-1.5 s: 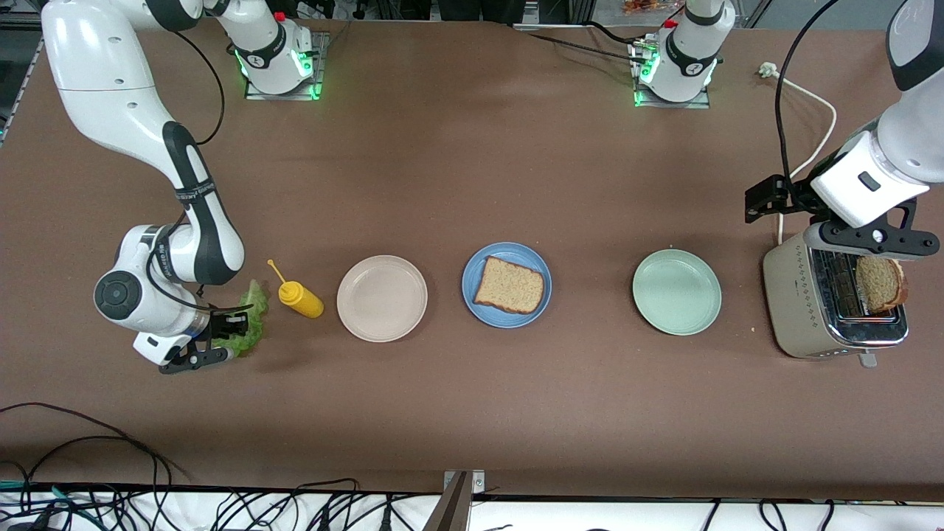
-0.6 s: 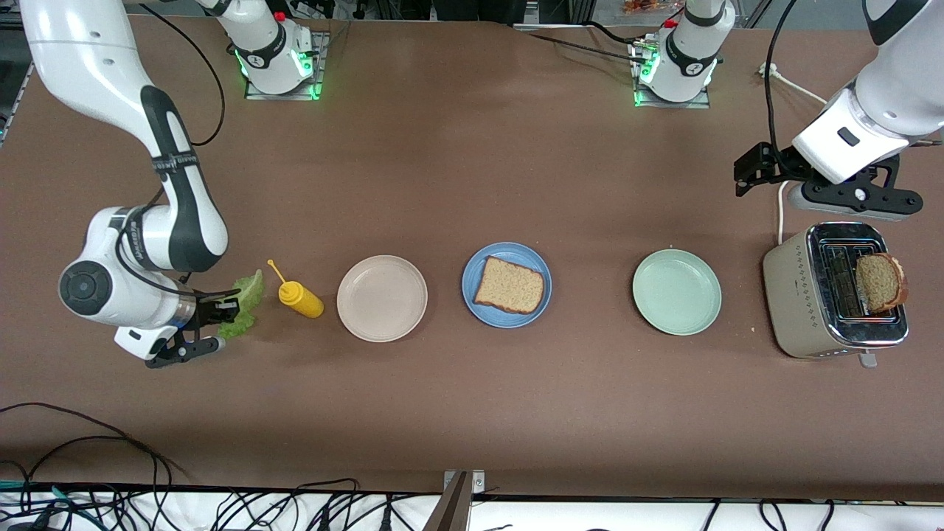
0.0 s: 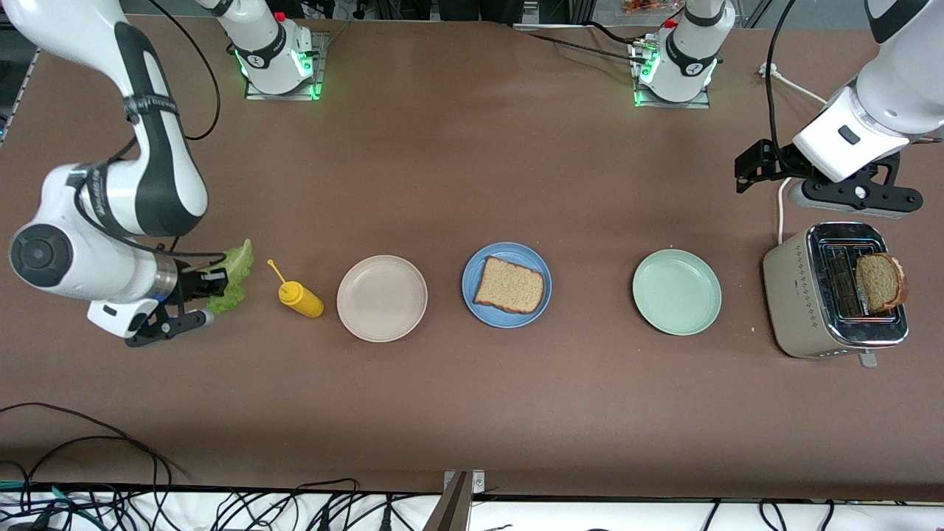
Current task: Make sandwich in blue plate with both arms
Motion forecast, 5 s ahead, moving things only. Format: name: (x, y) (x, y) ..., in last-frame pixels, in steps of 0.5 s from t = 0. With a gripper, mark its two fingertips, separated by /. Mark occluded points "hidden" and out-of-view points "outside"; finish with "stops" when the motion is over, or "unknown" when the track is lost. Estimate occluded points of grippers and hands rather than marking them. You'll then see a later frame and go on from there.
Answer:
green lettuce leaf: (229, 279) (277, 262) (325, 245) (374, 230) (430, 244) (458, 256) (478, 267) (498, 278) (503, 286) (506, 294) (507, 299)
robot's right gripper: (213, 294)/(218, 293) (213, 256)/(218, 254) (279, 242)/(284, 242) (354, 241)/(359, 242) (413, 255)/(416, 257) (447, 257)/(450, 259) (477, 266)/(480, 268) (488, 278)/(491, 281) (490, 283)/(492, 286) (486, 284)/(495, 292) (471, 276)/(502, 297)

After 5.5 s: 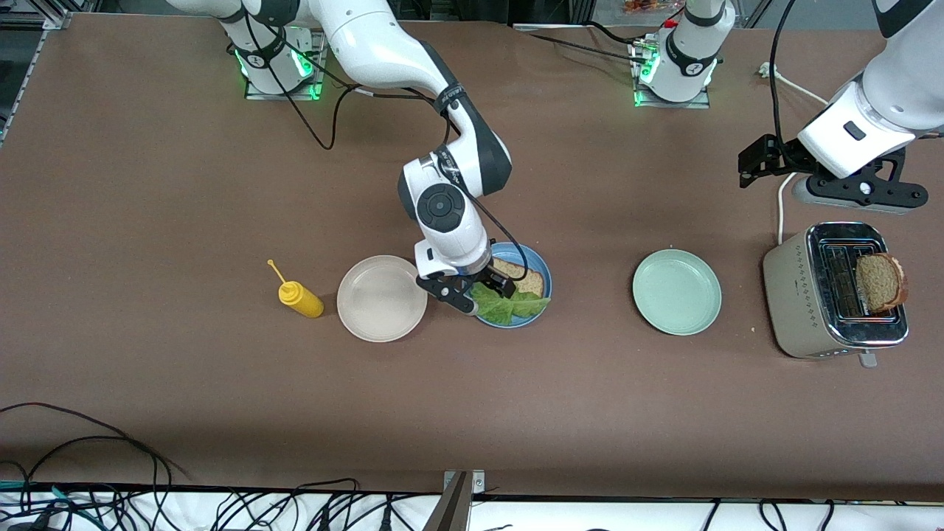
robot's right gripper: (467, 274)/(501, 293) (436, 281)/(475, 295) (391, 279)/(434, 286) (346, 279)/(392, 279) (308, 287)/(353, 275) (279, 289)/(320, 267) (243, 287)/(275, 253) (210, 290)/(225, 246) (216, 299)/(218, 254) (220, 308)/(218, 265) (246, 316)/(244, 275)

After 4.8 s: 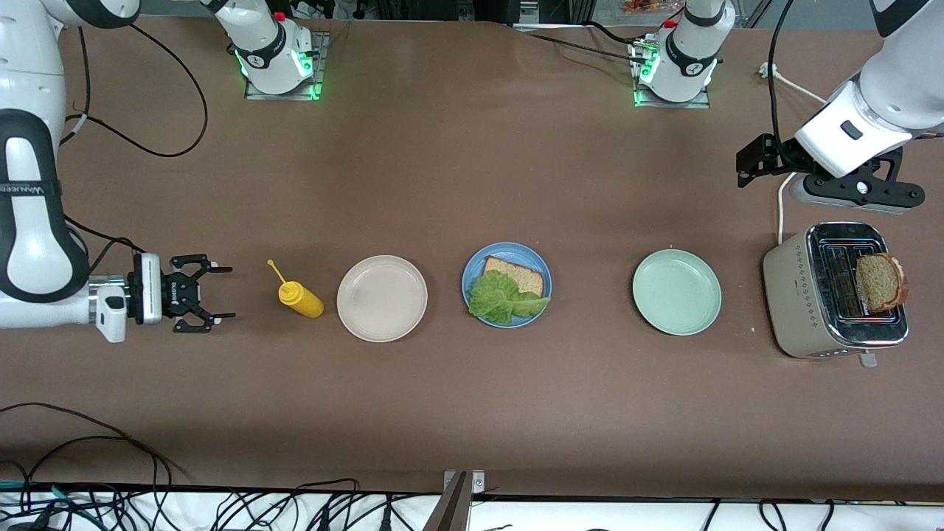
yellow mustard bottle: (299, 298) (299, 298) (299, 298) (299, 298) (300, 300) (301, 303) (301, 305) (310, 306) (354, 304) (395, 296) (419, 280)
robot's right gripper: (235, 313)/(232, 271) (258, 323)/(257, 284) (285, 322)/(283, 284) (304, 326)/(303, 288) (314, 327)/(313, 291) (318, 320)/(318, 303) (315, 319)/(314, 301) (303, 313)/(303, 300) (330, 309)/(332, 296) (356, 298)/(361, 285) (374, 277)/(378, 265)

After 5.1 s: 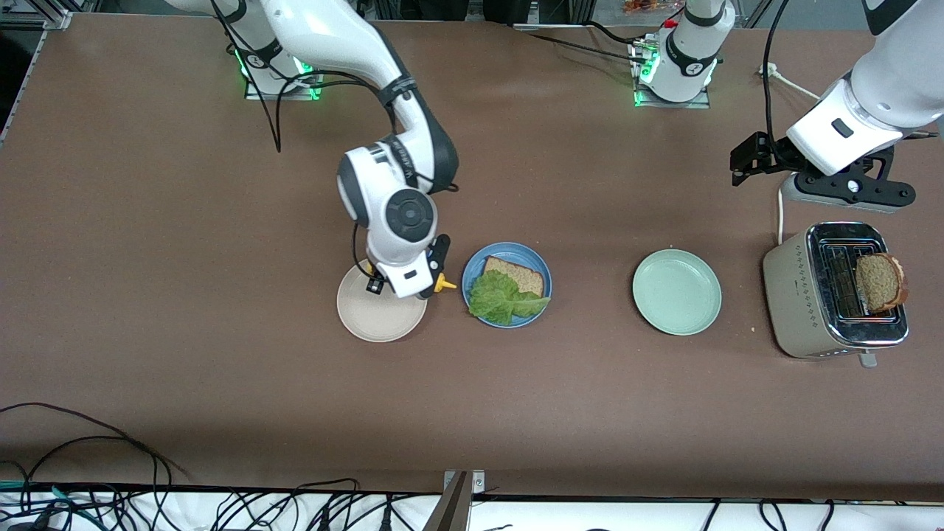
yellow mustard bottle: (420, 279) (431, 269) (436, 267) (437, 269) (435, 271) (423, 284) (408, 299) (379, 298) (319, 299) (297, 292) (301, 290)
robot's right gripper: (376, 276)/(380, 264) (401, 266)/(406, 255) (408, 265)/(412, 254) (407, 267)/(411, 256) (407, 271)/(411, 261) (393, 282)/(398, 271) (362, 292)/(369, 279) (348, 295)/(353, 281) (308, 303)/(309, 289) (295, 300)/(293, 287) (302, 298)/(299, 285)

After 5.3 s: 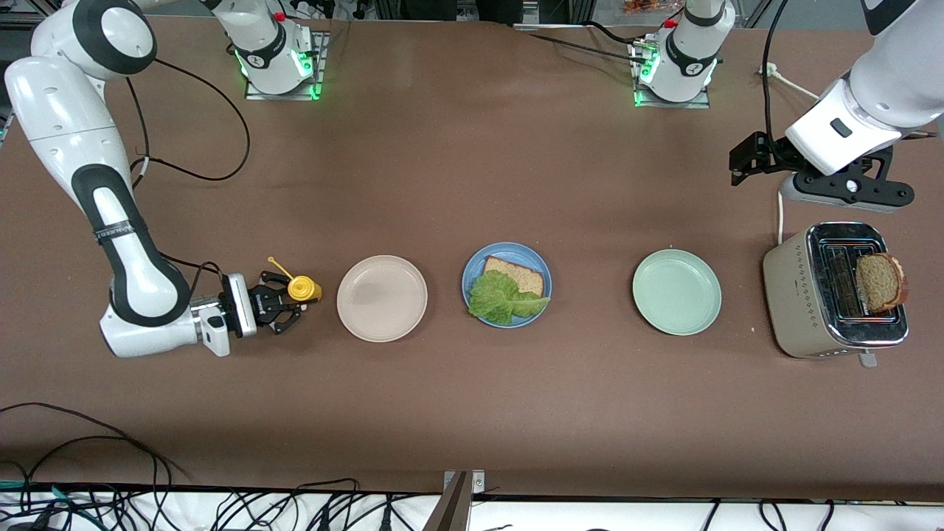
robot's right gripper: (315, 298)/(312, 286) (321, 302)/(319, 290) (318, 304)/(316, 294) (323, 307)/(321, 298) (316, 323)/(310, 293) (293, 330)/(287, 294) (258, 331)/(252, 293) (220, 328)/(219, 284) (193, 315)/(207, 271) (187, 283)/(221, 247) (168, 233)/(215, 207)

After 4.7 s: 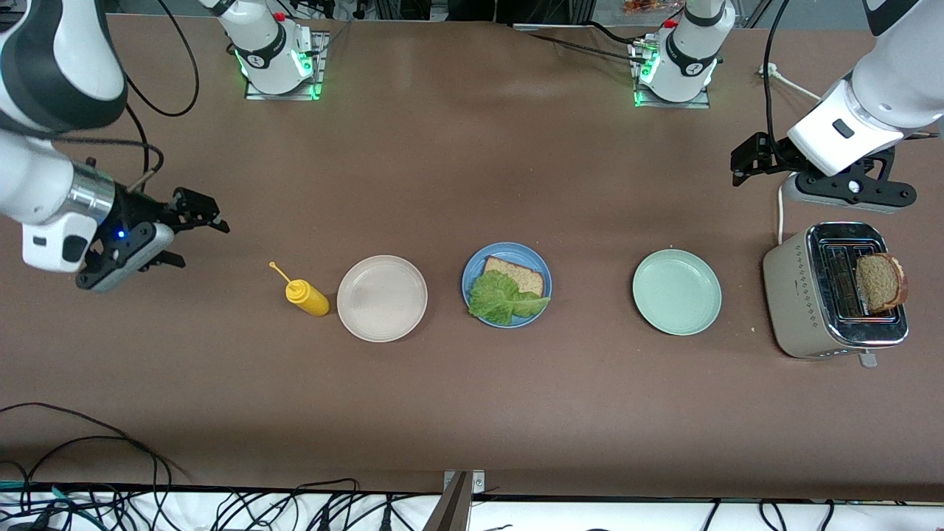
robot's right gripper: (183, 262)/(224, 231) (156, 218)/(206, 196) (126, 212)/(180, 194) (108, 215)/(166, 206) (88, 215)/(148, 208) (55, 207)/(119, 202) stops

